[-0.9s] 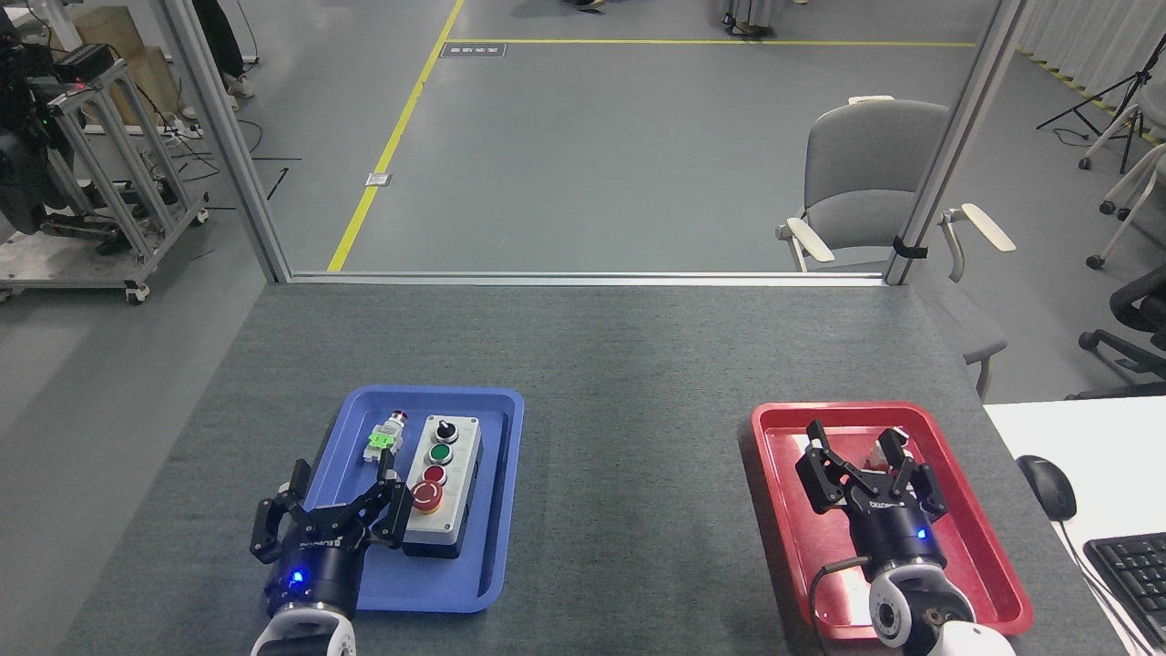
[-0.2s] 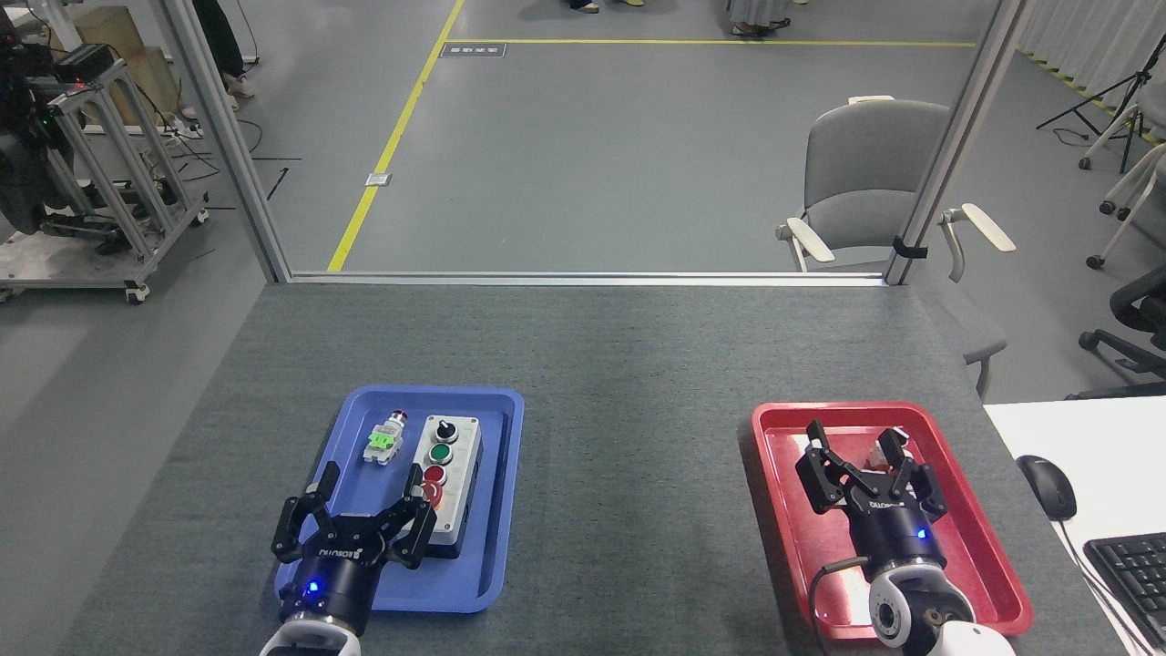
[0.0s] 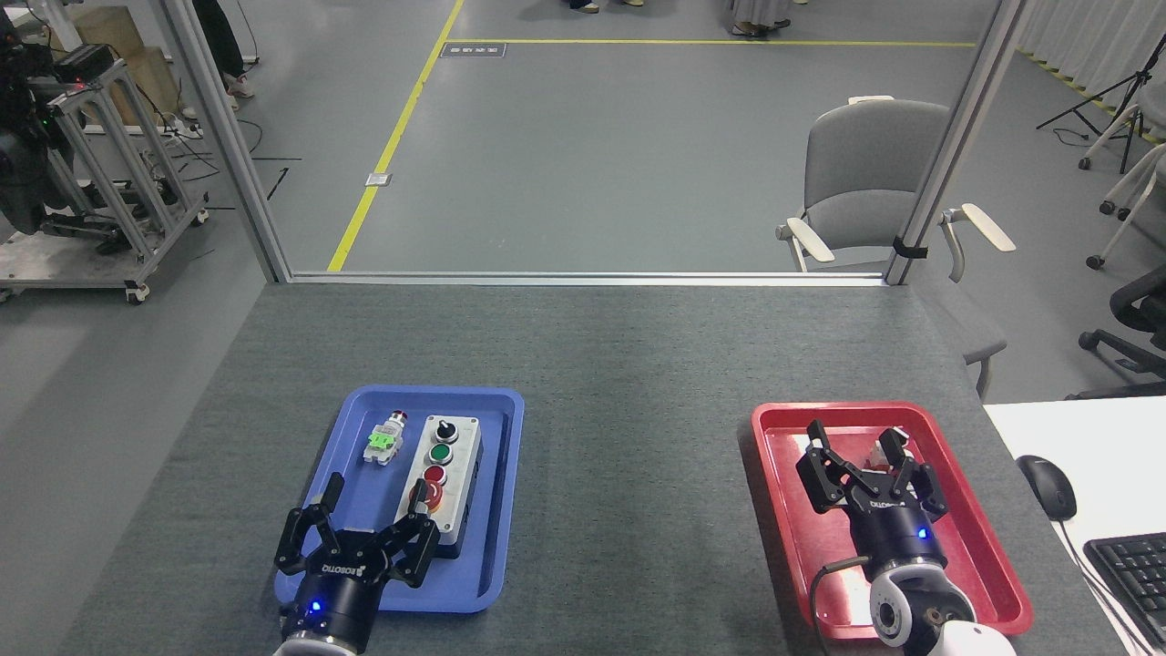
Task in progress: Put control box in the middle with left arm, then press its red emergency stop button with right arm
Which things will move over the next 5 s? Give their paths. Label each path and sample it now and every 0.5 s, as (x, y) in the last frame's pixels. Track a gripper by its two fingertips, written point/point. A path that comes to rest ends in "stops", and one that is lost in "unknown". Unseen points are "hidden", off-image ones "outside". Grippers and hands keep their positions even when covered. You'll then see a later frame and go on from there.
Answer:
grey control box with buttons: (439, 485) (439, 485) (439, 485) (442, 482) (449, 460) (549, 443) (605, 491) (624, 502) (632, 511) stops
robot's left gripper: (336, 474)/(413, 477) (382, 497)/(454, 507) (388, 514)/(457, 523) (418, 507)/(449, 510) (442, 487)/(442, 487) (540, 467)/(540, 467) (598, 517)/(598, 517) (612, 528)/(612, 528) (596, 535)/(639, 542) (578, 523)/(650, 535) (540, 493)/(615, 503)
robot's right gripper: (881, 432)/(815, 425) (882, 432)/(815, 425) (879, 432)/(812, 425) (877, 431)/(811, 424) (876, 432)/(810, 424) (877, 431)/(811, 424) (880, 430)/(814, 423) (883, 430)/(817, 423) (884, 429)/(817, 422) (880, 428)/(820, 422) (781, 385)/(781, 385)

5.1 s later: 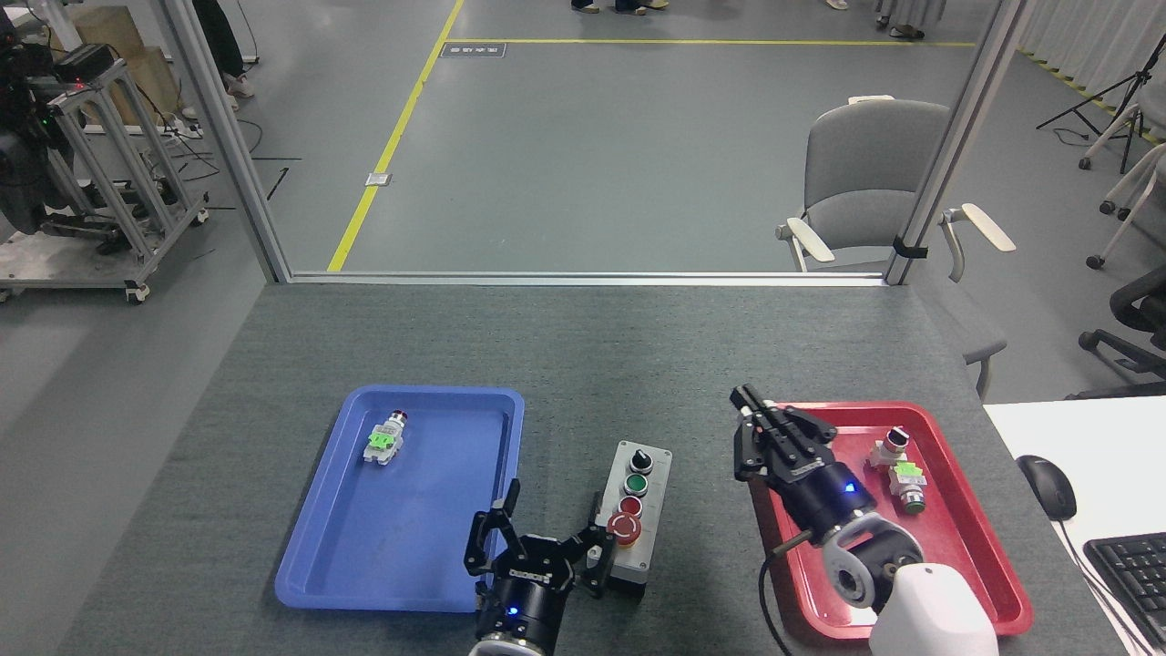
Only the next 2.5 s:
robot's left gripper: (515, 484)/(591, 492) (337, 434)/(409, 435) (296, 434)/(369, 439) (339, 448)/(413, 450) (387, 449)/(460, 450) (386, 453)/(456, 448)
robot's right gripper: (743, 390)/(743, 390) (616, 474)/(616, 474) (608, 507)/(608, 507) (628, 498)/(593, 523) (791, 402)/(742, 408) (887, 432)/(826, 430)

